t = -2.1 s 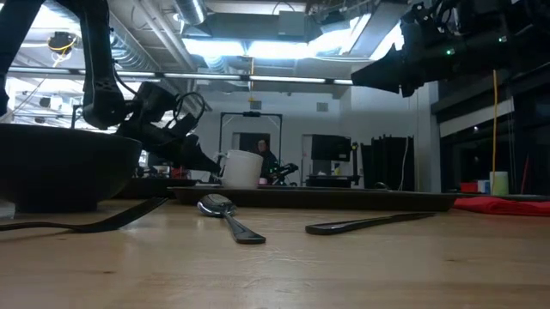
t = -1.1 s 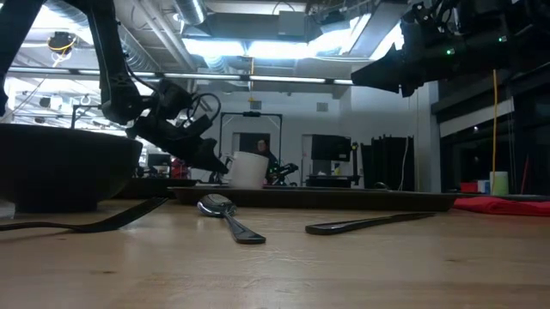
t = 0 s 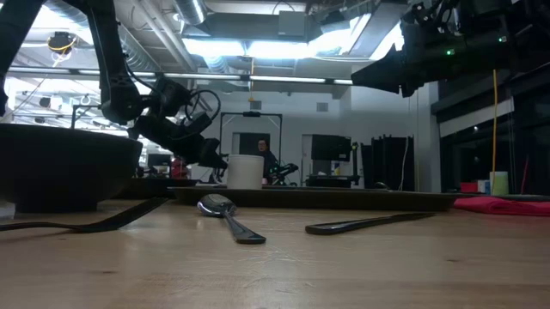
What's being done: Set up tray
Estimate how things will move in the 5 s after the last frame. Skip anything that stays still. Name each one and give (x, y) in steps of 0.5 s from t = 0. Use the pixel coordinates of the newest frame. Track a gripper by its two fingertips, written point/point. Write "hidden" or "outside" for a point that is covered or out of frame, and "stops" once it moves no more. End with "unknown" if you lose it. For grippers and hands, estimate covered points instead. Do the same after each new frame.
robot's left gripper: (223, 166)/(227, 167) (221, 173)/(226, 174) (223, 161)/(227, 162) (223, 133)/(226, 133) (223, 81)/(223, 80) (203, 91)/(203, 91) (182, 104)/(182, 104) (169, 115)/(170, 115) (152, 145)/(150, 147) (140, 171)/(138, 172) (139, 175)/(137, 177)
robot's right gripper: (351, 74)/(352, 77) (351, 75)/(353, 78) (352, 77)/(353, 80) (352, 77)/(353, 80) (352, 78)/(352, 81) (354, 86)/(354, 87) (354, 90)/(355, 91) (355, 93)/(356, 95) stops

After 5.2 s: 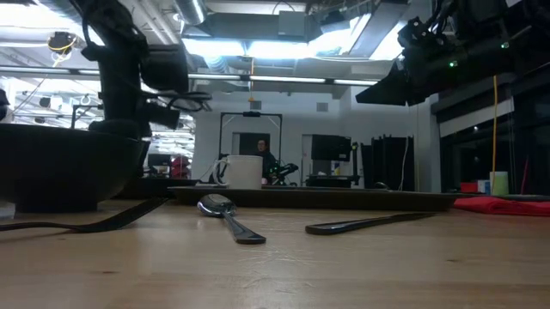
black plate: (148, 188) (148, 188) (150, 187) (153, 166) (155, 145) (165, 127) (209, 126) (253, 147) (260, 161) (255, 174) (255, 178)
dark tray: (316, 198) (316, 198) (321, 198) (324, 199) (328, 199) stops
robot's left gripper: (134, 183)/(132, 185) (130, 190)/(128, 192) (131, 188)/(131, 188) (136, 169)/(136, 169) (145, 143)/(145, 143) (158, 110)/(158, 110) (192, 113)/(192, 113) (222, 144)/(222, 144) (229, 154)/(229, 154) (227, 171)/(227, 171) (228, 176)/(228, 177)

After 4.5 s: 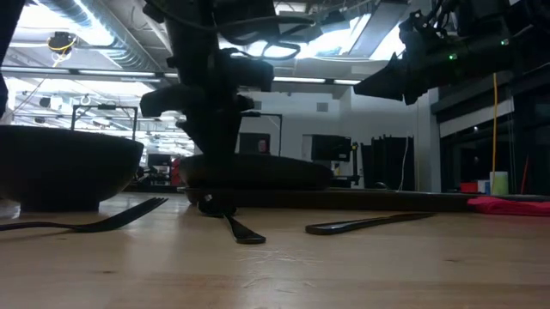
black plate: (255, 173) (255, 177) (257, 177) (258, 178) (259, 179) (264, 186) stops
robot's left gripper: (227, 171)/(226, 171) (227, 177)/(227, 177) (232, 176)/(229, 177) (235, 173)/(230, 177) (235, 171)/(231, 176) (235, 166)/(229, 172) (209, 105)/(204, 106) (151, 81)/(146, 79) (117, 99)/(109, 94) (87, 102)/(80, 94) (55, 146)/(46, 145)

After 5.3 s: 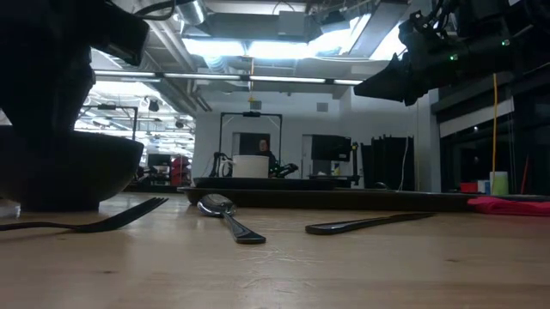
black bowl: (64, 167) (74, 168) (79, 131) (139, 104) (199, 109) (245, 125) (260, 152) (260, 169) stops
robot's left gripper: (59, 153)/(49, 154) (58, 153)/(57, 153) (63, 114)/(63, 114) (126, 89)/(125, 89) (199, 99)/(199, 99) (229, 118)/(229, 118) (243, 141)/(243, 141) (244, 161)/(243, 161) (245, 160)/(244, 161) (253, 158)/(249, 158) (248, 112)/(242, 111)

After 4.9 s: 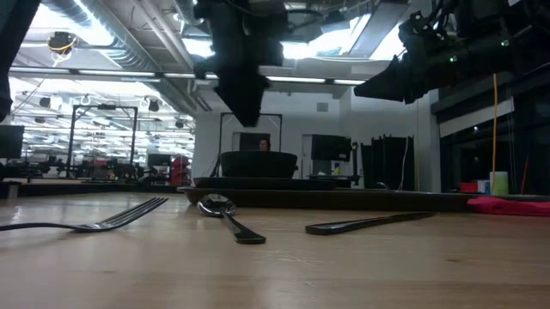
robot's left gripper: (252, 125)/(246, 124) (227, 82)/(225, 82) (198, 72)/(198, 72) (188, 87)/(187, 87) stops
robot's right gripper: (354, 88)/(354, 89) (356, 96)/(357, 97) (349, 90)/(349, 90) (360, 83)/(360, 83) (449, 90)/(450, 90) (526, 111)/(526, 110) (509, 135)/(519, 128) (490, 159)/(510, 144) (487, 202)/(505, 186) (481, 215)/(501, 200) (491, 214)/(511, 198)

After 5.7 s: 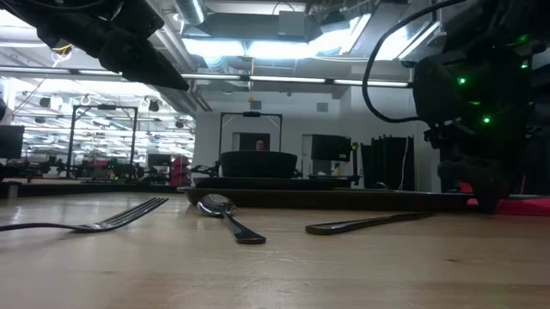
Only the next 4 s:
red napkin: (513, 206) (514, 206) (516, 203) (519, 183) (514, 163) (496, 150) (461, 133) (384, 118) (376, 117)
robot's right gripper: (496, 218)/(509, 208) (508, 217)/(509, 216) (519, 208)/(521, 207) (511, 163)/(513, 162) (492, 127)/(494, 126) (475, 110)/(476, 110) (438, 81)/(439, 81) (402, 54)/(403, 54) (388, 57)/(389, 56)

